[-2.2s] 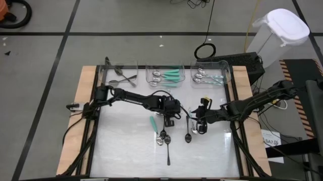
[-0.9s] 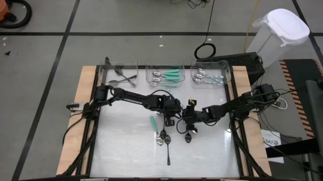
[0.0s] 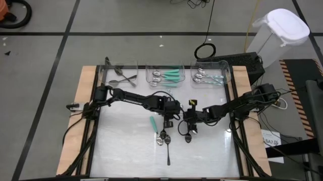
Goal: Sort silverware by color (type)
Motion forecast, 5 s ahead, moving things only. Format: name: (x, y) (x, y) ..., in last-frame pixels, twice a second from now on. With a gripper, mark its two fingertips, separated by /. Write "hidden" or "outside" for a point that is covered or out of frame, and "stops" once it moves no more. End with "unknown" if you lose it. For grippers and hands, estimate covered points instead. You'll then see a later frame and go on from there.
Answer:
robot's left gripper: (172, 114)/(172, 115) (170, 110)/(171, 113) (174, 110)/(174, 113) (173, 109)/(174, 116) (174, 108)/(174, 115) (176, 109)/(176, 113) (176, 108)/(176, 113) (176, 109)/(176, 112) (177, 109)/(178, 112) (177, 110)/(177, 111) (174, 109)/(174, 110)
robot's right gripper: (183, 113)/(183, 113) (187, 112)/(187, 112) (187, 112)/(187, 112) stops

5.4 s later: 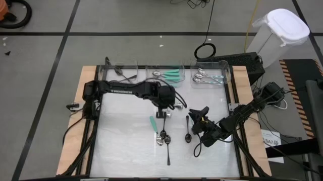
robot's left gripper: (168, 105)/(168, 106) (157, 92)/(157, 92) (143, 81)/(143, 82) (130, 78)/(130, 78) (122, 75)/(122, 75) (121, 77)/(121, 77) (122, 75)/(122, 77) (122, 75)/(123, 77) (130, 76)/(131, 78) (141, 96)/(142, 99) (150, 107)/(151, 109)
robot's right gripper: (189, 112)/(190, 109) (189, 114)/(190, 110) (192, 116)/(193, 112) (191, 117)/(192, 113) (188, 119)/(189, 115) (188, 119)/(188, 115) (188, 119)/(188, 115) (188, 119)/(188, 115) (187, 119)/(188, 115) (186, 123)/(186, 119) (184, 124)/(185, 119)

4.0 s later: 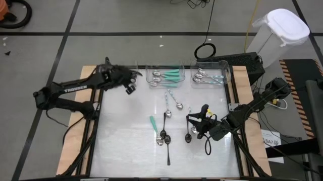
robot's left gripper: (130, 76)/(131, 78) (141, 96)/(142, 99) (150, 107)/(151, 109) (151, 110)/(152, 113) (151, 111)/(152, 113) (153, 106)/(154, 109) (153, 104)/(154, 107) stops
robot's right gripper: (187, 119)/(188, 115) (186, 123)/(186, 119) (184, 124)/(185, 119) (190, 124)/(189, 118) (191, 124)/(188, 119) (193, 122)/(190, 119) (194, 125)/(190, 122) (195, 120)/(190, 118) (195, 120)/(191, 119) (195, 119)/(195, 119) (197, 118)/(197, 117)

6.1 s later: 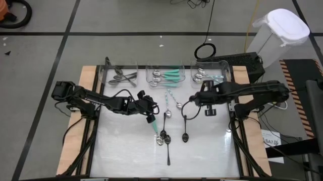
spoon with blue-white patterned handle: hidden (206, 86) (207, 80) stops
robot's right gripper: (204, 99)/(204, 98) (206, 91)/(206, 91) (210, 74)/(211, 74) (210, 69)/(211, 68) (211, 69)/(212, 69) (210, 71)/(210, 70) (209, 71)/(209, 71) (208, 73)/(209, 72) (209, 77)/(209, 77) (208, 78)/(209, 76) (205, 75)/(207, 71)

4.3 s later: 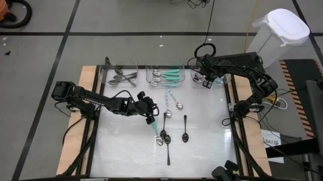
robot's left gripper: (157, 105)/(158, 107) (157, 104)/(158, 107) (157, 104)/(158, 107) (157, 104)/(158, 107) (160, 120)/(160, 123) (168, 129)/(167, 136) (170, 128)/(171, 134) stops
robot's right gripper: (208, 78)/(209, 76) (207, 77)/(209, 74) (200, 84)/(202, 81) (187, 114)/(187, 110) (185, 126)/(184, 122) (187, 129)/(185, 125) (188, 134)/(185, 128) (187, 133)/(182, 129) (187, 132)/(184, 129) (186, 130)/(186, 129) (186, 129)/(186, 128)

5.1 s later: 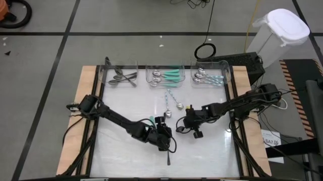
black metal spoon: (188, 124) (185, 125) (181, 125) (179, 124) (178, 122) (177, 120) (174, 117) (174, 113) (177, 110) stops
robot's left gripper: (171, 128)/(172, 134) (173, 129)/(173, 135) (172, 123)/(174, 132) (169, 119)/(172, 126) (168, 118)/(169, 121) (169, 120)/(169, 120) (168, 116)/(168, 117) (167, 111)/(167, 111) (173, 109)/(173, 109) (171, 109)/(171, 109) (170, 108)/(171, 108)
robot's right gripper: (185, 128)/(185, 128) (182, 128)/(182, 127) (179, 128)/(179, 127) (175, 124)/(175, 123) (174, 123)/(174, 123) (173, 122)/(173, 119) (177, 117)/(177, 111) (179, 114)/(179, 109) (182, 112)/(183, 107) (185, 110)/(185, 105) (186, 108)/(186, 106)

